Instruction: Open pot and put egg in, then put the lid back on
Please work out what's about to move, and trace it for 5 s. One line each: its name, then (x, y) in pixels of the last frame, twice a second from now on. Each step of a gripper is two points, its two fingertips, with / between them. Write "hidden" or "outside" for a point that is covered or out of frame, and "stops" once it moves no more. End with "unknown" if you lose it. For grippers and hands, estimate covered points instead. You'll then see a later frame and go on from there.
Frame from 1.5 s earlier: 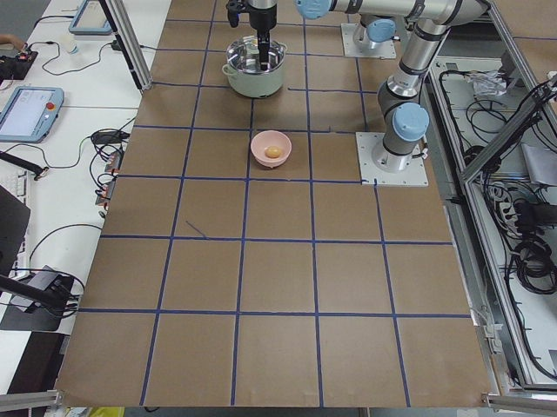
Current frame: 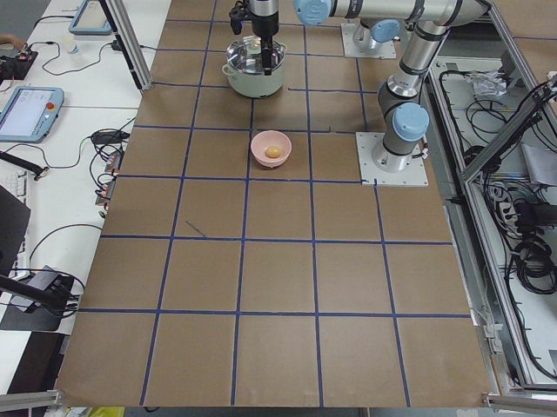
glass pot lid: (255, 54) (255, 54) (255, 54) (255, 54) (255, 51) (255, 35) (256, 19) (257, 10) (259, 4) (261, 0) (262, 0)
right gripper: (267, 75)/(267, 68) (268, 100)/(268, 93) (269, 125)/(269, 117) (269, 146)/(269, 138) (267, 154)/(267, 146) (268, 156)/(268, 148) (268, 158)/(269, 151) stops
left gripper: (259, 35)/(259, 30) (255, 40)/(255, 35) (251, 46)/(252, 40) (250, 50)/(250, 44) (252, 47)/(252, 42) (252, 31)/(252, 26) (253, 14)/(253, 10) outside outside outside outside

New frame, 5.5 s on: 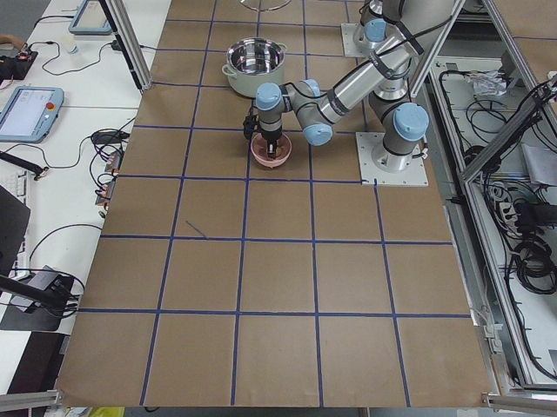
glass pot lid: (265, 1) (265, 1) (265, 1) hidden hidden hidden hidden hidden hidden hidden (255, 28)
brown egg: (273, 152) (272, 147) (270, 140) (260, 111) (251, 82) (247, 60) (249, 63) (250, 68) hidden hidden hidden
right gripper: (272, 158)/(272, 153) (271, 154)/(271, 148) (269, 147)/(269, 141) (259, 118)/(259, 112) (249, 88)/(249, 83) (244, 66)/(245, 60) (247, 67)/(248, 62) (249, 72)/(250, 66) (246, 65)/(248, 58) (255, 66)/(256, 59) (267, 69)/(268, 62)

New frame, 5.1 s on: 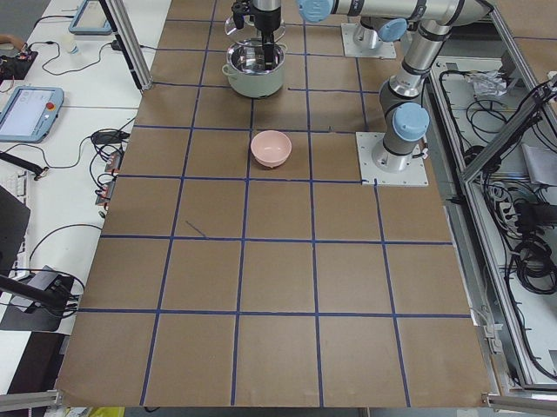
glass pot lid: (255, 28) (254, 40) (253, 51) stops
left gripper: (252, 23)/(252, 18) (251, 35)/(251, 30) (251, 47)/(251, 42) stops

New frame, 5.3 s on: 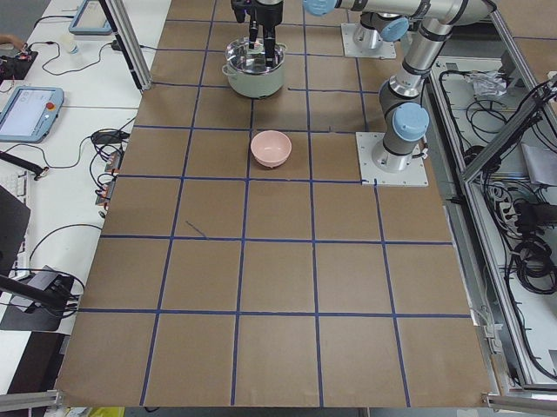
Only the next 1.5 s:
left gripper: (252, 49)/(252, 43) (256, 37)/(256, 31) (260, 26)/(260, 21) (263, 26)/(263, 21)

